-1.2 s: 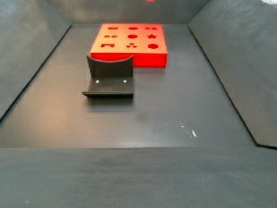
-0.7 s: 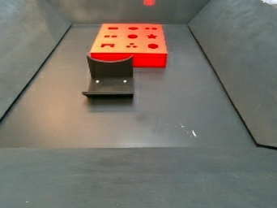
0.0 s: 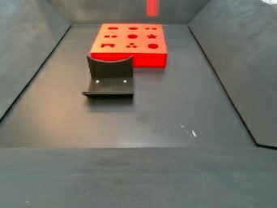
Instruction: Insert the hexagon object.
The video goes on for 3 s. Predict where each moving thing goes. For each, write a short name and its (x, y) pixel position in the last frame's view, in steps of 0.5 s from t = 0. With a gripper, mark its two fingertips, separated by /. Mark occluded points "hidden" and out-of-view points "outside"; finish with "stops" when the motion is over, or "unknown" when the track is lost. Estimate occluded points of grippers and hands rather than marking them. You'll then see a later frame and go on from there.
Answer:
red hexagon peg: (153, 6) (152, 10) (152, 13) (154, 19) (154, 22) (154, 25) (157, 31)
robot gripper: outside outside outside (151, 7)/(163, 5) (150, 10)/(161, 8) (149, 16)/(160, 14) (152, 26)/(163, 23)

